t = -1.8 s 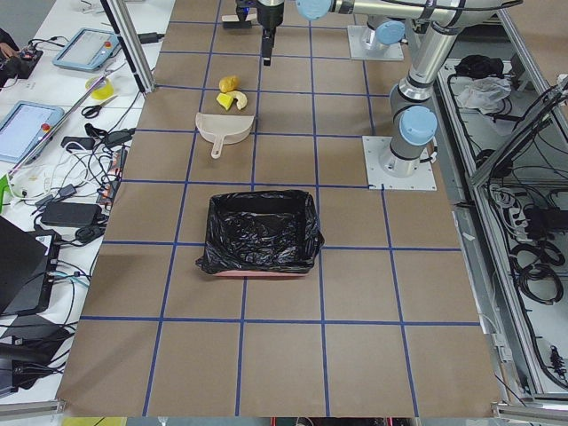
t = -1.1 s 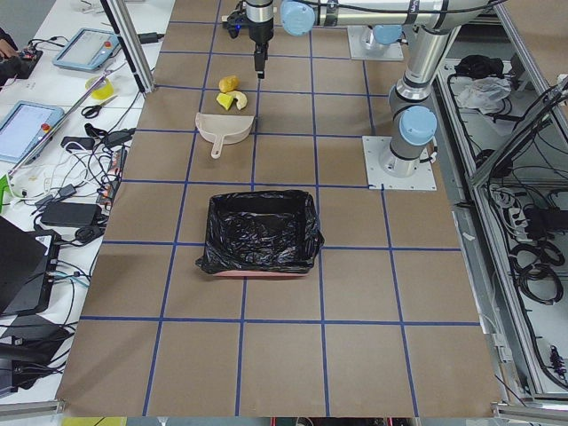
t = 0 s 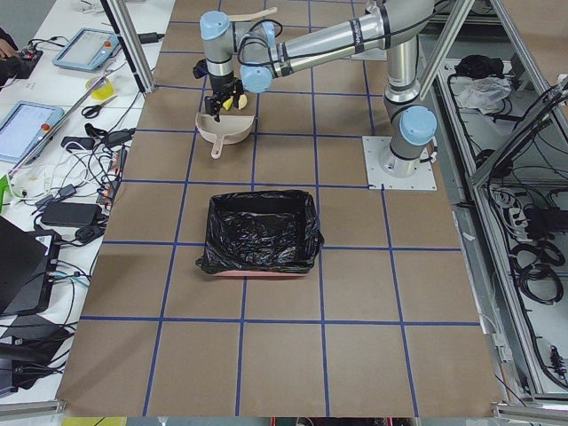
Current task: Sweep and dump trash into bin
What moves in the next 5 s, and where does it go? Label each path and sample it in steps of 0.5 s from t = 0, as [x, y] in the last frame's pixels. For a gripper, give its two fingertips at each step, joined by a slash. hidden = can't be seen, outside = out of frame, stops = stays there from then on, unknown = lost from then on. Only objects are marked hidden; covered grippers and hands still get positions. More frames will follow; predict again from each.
robot's left gripper: [218, 121]/[235, 108] [207, 130]/[231, 126] [207, 141]/[231, 139] [209, 142]/[233, 141] [212, 146]/[235, 146] [215, 147]/[228, 147] [216, 146]/[225, 146] stops
robot's right gripper: outside [268, 1]/outside [267, 10]/[263, 1] [268, 15]/[264, 6] [269, 18]/[265, 10] [269, 19]/[266, 12] stops

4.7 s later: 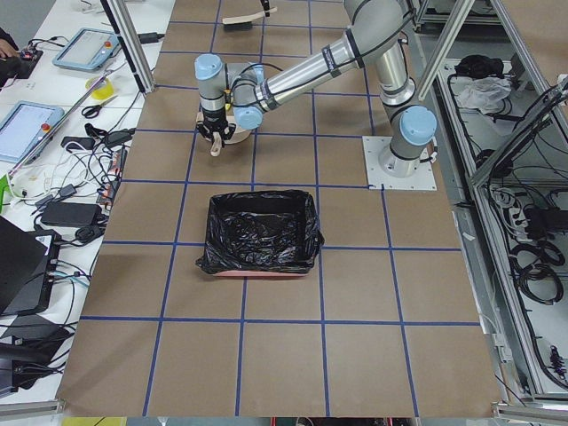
hand brush with black bristles: [244, 20] [240, 29] [236, 37] hidden hidden hidden hidden hidden hidden [248, 112] [248, 112]
yellow sponge piece: [225, 101] [225, 101] [225, 101] [225, 101] [225, 101] [225, 101] [226, 106] hidden hidden [239, 126] [239, 126]
robot's right gripper: [267, 20]/[266, 17] [264, 19]/[263, 16] [257, 32]/[257, 29] [262, 50]/[263, 46] [269, 63]/[270, 60] [268, 72]/[268, 69] [267, 83]/[268, 79] [269, 93]/[270, 89] [267, 106]/[268, 103] [268, 114]/[269, 110] [271, 117]/[272, 114]

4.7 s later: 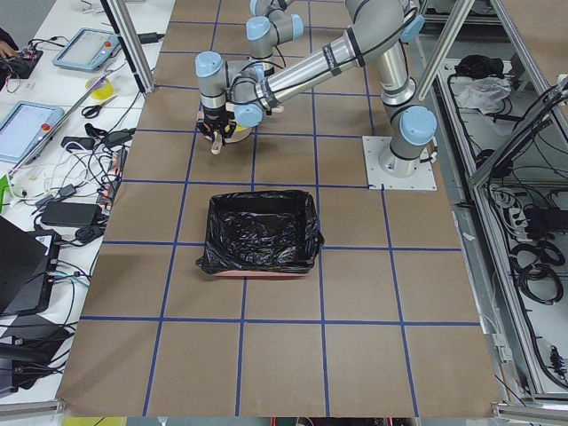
beige dustpan: [225, 127] [225, 127] [225, 127] [226, 127] [230, 128] [235, 130] [243, 141] [265, 189] [278, 222] [265, 211] [251, 200]
hand brush with black bristles: [248, 112] [248, 112] hidden hidden hidden hidden [240, 7] [239, 10] [238, 13] stops
yellow-brown potato: hidden hidden hidden hidden hidden hidden [222, 142] [241, 188] [253, 222] [248, 220] [243, 219]
yellow sponge piece: [239, 126] [239, 126] [238, 126] [240, 126] [246, 128] [253, 129] [263, 140] [283, 185] [295, 221] [282, 233] [269, 245]
robot's left gripper: [215, 144]/[223, 145] [215, 144]/[223, 144] [215, 144]/[223, 144] [215, 142]/[223, 143] [218, 134]/[226, 134] [227, 140]/[237, 139] [248, 177]/[259, 175] [272, 228]/[285, 225] [286, 259]/[300, 256] [263, 257]/[278, 254] [243, 241]/[257, 241]
robot's right gripper: [269, 116]/[271, 112] [270, 116]/[271, 113] [263, 103]/[264, 99] [257, 52]/[259, 49] [262, 9]/[262, 6] [265, 4]/[265, 0] [265, 6]/[265, 3] [261, 10]/[261, 7] [261, 14]/[261, 11] stops

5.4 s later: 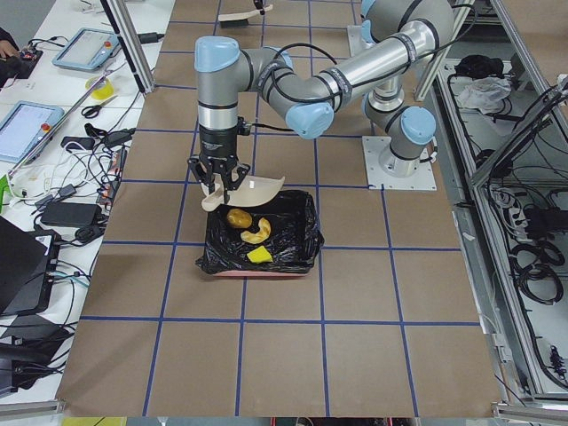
beige dustpan: [241, 192] [233, 163] [227, 143] [224, 138] [221, 134] stops
robot's left gripper: [215, 203]/[228, 205] [205, 172]/[215, 174] [209, 158]/[218, 159] [211, 153]/[220, 153] [213, 151]/[221, 151] [211, 150]/[219, 151] [211, 150]/[220, 150] [206, 145]/[225, 145] [209, 130]/[232, 127] [226, 111]/[249, 104] [245, 105]/[267, 92]
robot's right gripper: [263, 17]/[263, 14] [263, 18]/[263, 15] [264, 19]/[264, 15] [260, 14]/[261, 8] outside outside outside outside stops

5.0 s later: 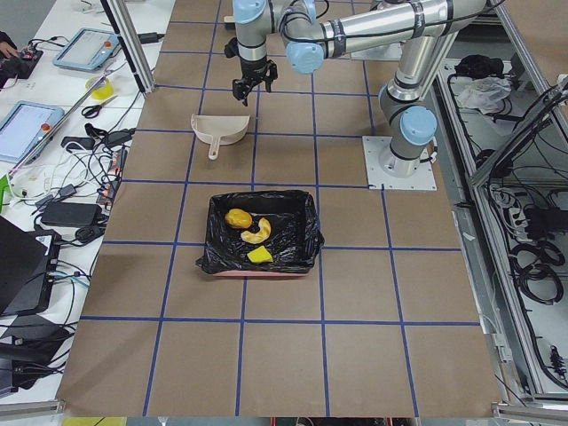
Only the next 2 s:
robot's left gripper: [244, 105]/[266, 93] [258, 104]/[269, 85] [267, 97]/[266, 77] [267, 84]/[264, 67] [262, 87]/[259, 69]

